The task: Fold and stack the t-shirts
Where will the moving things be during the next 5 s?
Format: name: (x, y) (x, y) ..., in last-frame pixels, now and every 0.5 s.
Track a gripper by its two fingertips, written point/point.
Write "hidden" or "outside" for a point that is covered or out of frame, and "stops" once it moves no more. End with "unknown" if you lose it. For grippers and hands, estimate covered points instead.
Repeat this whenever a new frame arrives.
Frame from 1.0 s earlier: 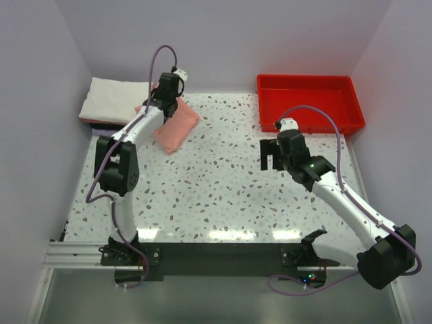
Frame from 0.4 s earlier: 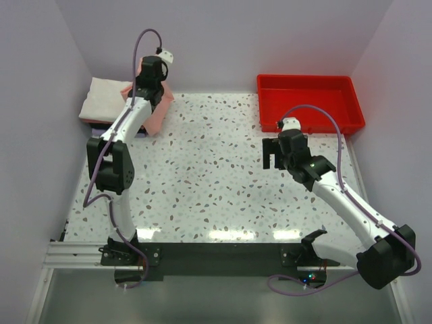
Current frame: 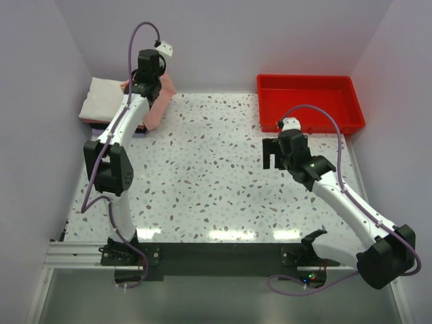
folded pink t-shirt: (150, 96) (148, 91) (137, 93) (129, 97) (127, 99) (125, 100) (124, 101) stops
robot's left gripper: (142, 72)/(143, 73) (140, 65)/(140, 66) (116, 69)/(116, 69) (103, 87)/(103, 87) (79, 90)/(102, 88) (78, 82)/(101, 77) (93, 95)/(114, 89) (94, 116)/(113, 108) (78, 95)/(98, 84) (136, 129)/(156, 119) (145, 181)/(165, 171)
robot's right gripper: (267, 159)/(291, 156) (267, 159)/(292, 156) (268, 158)/(293, 156) (268, 158)/(293, 156) (268, 160)/(293, 157) (268, 160)/(293, 158) (268, 160)/(293, 158) (267, 161)/(292, 158) (268, 159)/(293, 157) (266, 160)/(291, 158) (263, 180)/(285, 180)

